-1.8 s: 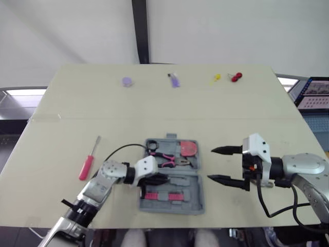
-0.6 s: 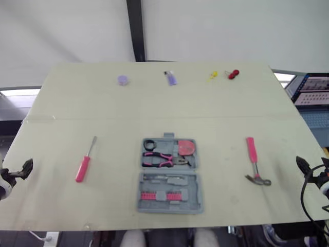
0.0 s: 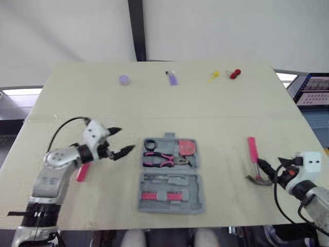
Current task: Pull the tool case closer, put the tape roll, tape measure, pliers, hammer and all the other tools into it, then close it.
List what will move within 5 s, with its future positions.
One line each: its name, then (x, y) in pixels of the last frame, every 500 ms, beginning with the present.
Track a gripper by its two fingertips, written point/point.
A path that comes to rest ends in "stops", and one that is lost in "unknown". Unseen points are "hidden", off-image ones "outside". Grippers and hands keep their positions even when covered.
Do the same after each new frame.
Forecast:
pink-handled hammer: (256, 163) (258, 164) (258, 164) (258, 164) (258, 164) (251, 150) (197, 157) (178, 172) (170, 187) stops
left gripper: (122, 129)/(136, 145) (194, 142)/(195, 167) (200, 147)/(202, 173) (205, 150)/(207, 178) (205, 147)/(207, 174) (186, 137)/(192, 164) (142, 156)/(149, 183) (126, 172)/(134, 199) (119, 186)/(127, 214) (119, 184)/(128, 211) (119, 182)/(129, 209)
right gripper: (278, 158)/(257, 158) (275, 165)/(261, 164) (268, 169)/(256, 168) (263, 172)/(253, 172) (262, 172)/(254, 172) (260, 160)/(253, 162) (211, 159)/(209, 164) (192, 171)/(191, 176) (184, 184)/(183, 189) (180, 182)/(179, 188) (180, 183)/(179, 189)

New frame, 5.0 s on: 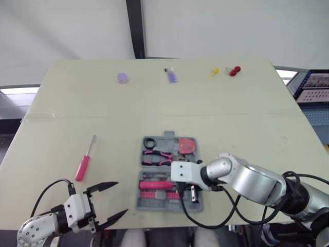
left gripper: (119, 182)/(129, 209) (118, 183)/(128, 209) (118, 183)/(127, 209) (119, 184)/(129, 210) (119, 185)/(129, 210) (119, 185)/(129, 210) (120, 186)/(131, 211) (123, 184)/(133, 209) (124, 182)/(135, 207) stops
right gripper: (180, 183)/(179, 189) (180, 183)/(179, 189) (180, 182)/(179, 188) (181, 181)/(180, 187) (179, 182)/(178, 188) (178, 181)/(177, 190) (173, 179)/(171, 193) (164, 179)/(165, 187) (163, 181)/(165, 184) (165, 184)/(166, 187) (165, 186)/(166, 189)

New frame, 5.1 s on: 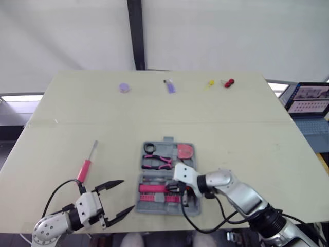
pink-handled screwdriver: (86, 165) (86, 163) (85, 163) (85, 163) (85, 162) (86, 161) (87, 160) (94, 151) (123, 157) (159, 186) (164, 200)
left gripper: (124, 181)/(135, 205) (97, 144)/(114, 158) (87, 147)/(105, 157) (76, 150)/(97, 156) (69, 153)/(90, 155) (75, 156)/(91, 157) (81, 159)/(91, 158) (91, 151)/(99, 153) (121, 154)/(125, 160) (155, 181)/(156, 190) (158, 196)/(161, 204)
right gripper: (165, 186)/(166, 189) (202, 154)/(199, 162) (204, 144)/(198, 155) (206, 135)/(197, 149) (204, 127)/(194, 145) (191, 129)/(184, 152) (177, 132)/(174, 158) (177, 140)/(175, 168) (189, 154)/(187, 182) (202, 165)/(200, 195) (205, 171)/(202, 201)

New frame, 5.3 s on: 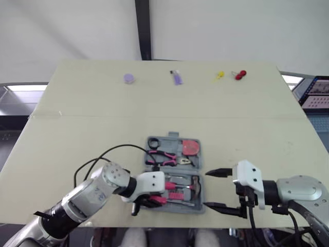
left gripper: (160, 197)/(162, 205) (162, 199)/(164, 207) (163, 197)/(166, 210) (165, 195)/(168, 213) (165, 192)/(168, 213) (162, 186)/(164, 201) (160, 188)/(161, 192) (161, 195)/(163, 197) (163, 196)/(164, 198) (136, 172)/(143, 181) (96, 149)/(110, 162)
right gripper: (205, 174)/(203, 203) (208, 174)/(205, 203) (208, 175)/(206, 204) (209, 176)/(206, 206) (209, 177)/(206, 206) (208, 174)/(206, 204) (209, 171)/(207, 200) (210, 171)/(207, 199) (210, 171)/(207, 199) (229, 166)/(221, 187) (253, 160)/(239, 171)

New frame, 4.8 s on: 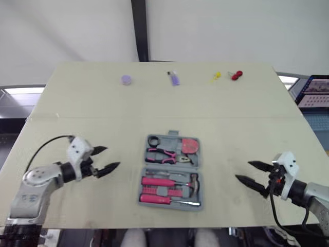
gray tool case: (171, 172) (171, 172) (171, 172) (172, 172) (173, 174) (173, 179) (172, 186) (172, 189) (172, 188) stops
pink-handled hammer: (170, 183) (170, 183) (170, 183) (171, 183) (172, 184) (172, 190) (171, 198) (171, 201) stops
pink-handled screwdriver: (166, 200) (166, 200) (166, 200) (167, 200) (169, 202) (169, 209) (169, 218) (169, 221) stops
left gripper: (108, 148)/(120, 163) (79, 151)/(96, 162) (105, 156)/(114, 161) (140, 162)/(142, 163) (147, 165)/(149, 167) (147, 171)/(148, 172) (144, 179)/(146, 180) (144, 182)/(146, 183) (137, 181)/(139, 182) (139, 194)/(140, 196) (143, 205)/(144, 207)
right gripper: (247, 162)/(235, 174) (262, 157)/(246, 167) (239, 160)/(229, 165) (209, 167)/(206, 169) (201, 170)/(199, 171) (200, 174)/(198, 175) (199, 180)/(197, 181) (199, 182)/(197, 183) (210, 173)/(205, 176) (203, 161)/(196, 163) (190, 160)/(184, 158)

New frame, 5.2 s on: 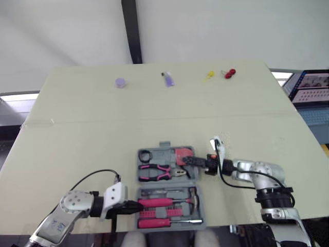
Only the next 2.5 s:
gray tool case: (169, 188) (168, 187) (168, 188) (168, 189) (170, 195) (171, 201)
left gripper: (142, 205)/(143, 208) (141, 205)/(142, 208) (142, 205)/(143, 207) (143, 203)/(144, 206) (142, 200)/(143, 203) (142, 199)/(143, 201)
right gripper: (189, 162)/(182, 160) (191, 158)/(186, 157) (192, 156)/(186, 160) (194, 151)/(190, 162) (193, 160)/(195, 176) (192, 172)/(199, 190)

